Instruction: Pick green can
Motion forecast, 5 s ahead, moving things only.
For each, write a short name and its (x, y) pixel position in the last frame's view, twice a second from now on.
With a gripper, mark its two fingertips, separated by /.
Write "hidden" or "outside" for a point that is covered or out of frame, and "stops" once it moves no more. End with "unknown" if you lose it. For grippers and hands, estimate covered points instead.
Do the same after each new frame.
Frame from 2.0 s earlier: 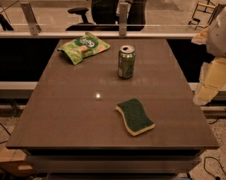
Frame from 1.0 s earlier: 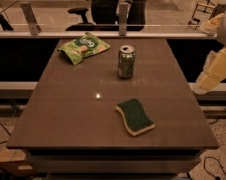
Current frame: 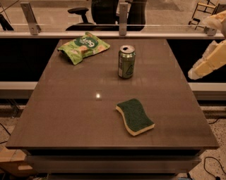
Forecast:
robot gripper: (192, 75)/(205, 21) (185, 71)/(202, 23) (179, 70)/(198, 27) (172, 72)/(192, 32) (164, 76)/(184, 39) (158, 78)/(177, 44) (155, 78)/(174, 45) (150, 76)/(170, 44) (145, 74)/(164, 43) (139, 72)/(158, 42) (134, 71)/(151, 42)

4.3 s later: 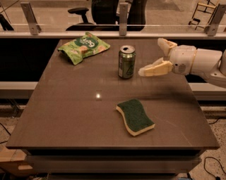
green soda can: (126, 62) (126, 62) (126, 62) (126, 62) (126, 62) (126, 62) (124, 63) (122, 63) (124, 62) (126, 59) (129, 57)
robot gripper: (141, 72)/(160, 41) (136, 71)/(154, 42) (130, 70)/(147, 42) (125, 69)/(142, 41) (121, 69)/(137, 41) (117, 70)/(132, 43) (114, 67)/(127, 47) (111, 65)/(123, 50) (112, 63)/(123, 50) (115, 60)/(125, 48) (117, 58)/(127, 45)

